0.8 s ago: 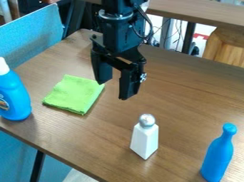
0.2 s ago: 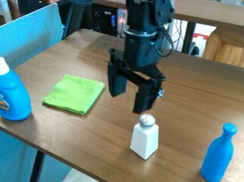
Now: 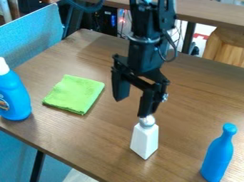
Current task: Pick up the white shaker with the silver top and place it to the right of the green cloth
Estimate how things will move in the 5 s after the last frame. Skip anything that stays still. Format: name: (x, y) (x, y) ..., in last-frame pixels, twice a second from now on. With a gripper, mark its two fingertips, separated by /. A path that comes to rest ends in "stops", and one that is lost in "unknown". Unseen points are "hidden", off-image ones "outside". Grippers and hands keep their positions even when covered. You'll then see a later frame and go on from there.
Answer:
white shaker with silver top: (145, 138) (145, 138) (145, 138) (146, 139) (150, 127) (146, 109) (143, 91) (140, 87) (137, 91) stops
black robot gripper: (122, 99)/(144, 116) (124, 110)/(147, 127) (129, 122)/(152, 138) (134, 129)/(152, 141) (138, 118)/(155, 129) (135, 101)/(151, 110) (132, 84)/(146, 92) (130, 81)/(143, 87) (127, 84)/(142, 91) (123, 81)/(141, 89) (121, 71)/(140, 80)

